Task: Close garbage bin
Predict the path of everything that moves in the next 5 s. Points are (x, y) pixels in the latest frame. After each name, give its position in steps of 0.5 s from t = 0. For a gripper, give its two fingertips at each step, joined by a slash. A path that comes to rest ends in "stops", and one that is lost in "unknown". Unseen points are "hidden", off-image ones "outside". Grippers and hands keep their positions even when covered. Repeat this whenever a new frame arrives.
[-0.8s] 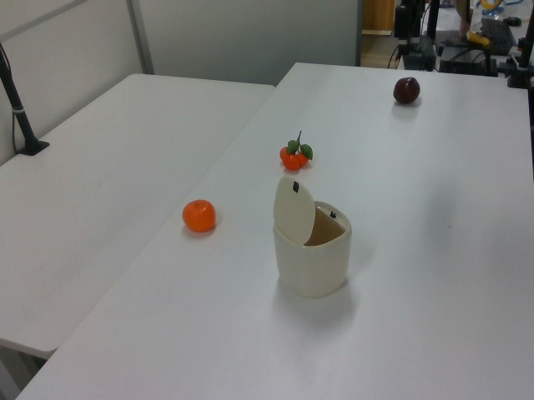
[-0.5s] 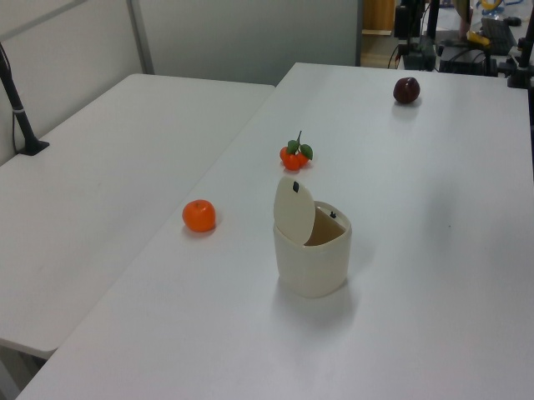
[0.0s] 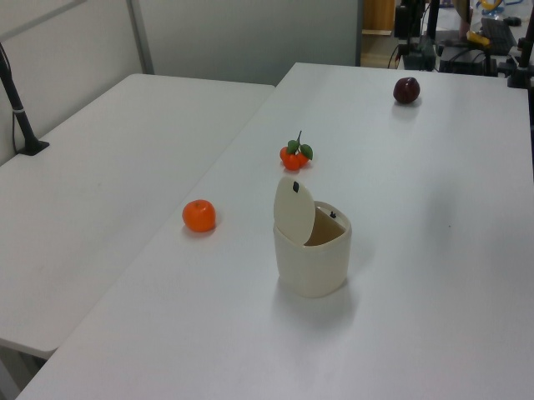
cream garbage bin lid: (295, 211) (295, 211) (295, 211) (295, 211) (295, 211) (295, 211) (295, 211) (295, 211) (295, 211) (298, 211) (305, 214)
gripper: (415, 38)/(404, 55) (414, 39)/(404, 55) (410, 51)/(408, 54) (409, 52)/(409, 52) (394, 55)/(394, 55) (345, 84)/(345, 84) (294, 119)/(294, 119) (273, 160)/(273, 161) (274, 175)/(274, 175) (295, 193)/(296, 193) (309, 196)/(309, 196)

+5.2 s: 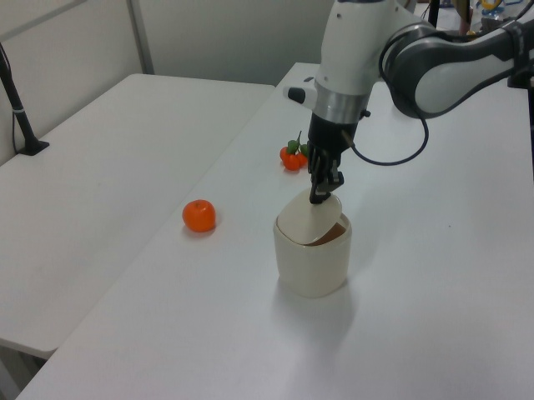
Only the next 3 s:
gripper: (315, 202)/(315, 202) (321, 218)/(321, 218) (321, 219)/(321, 219) (321, 219)/(321, 219) (335, 158)/(335, 158) (382, 69)/(382, 69) (403, 47)/(400, 52)

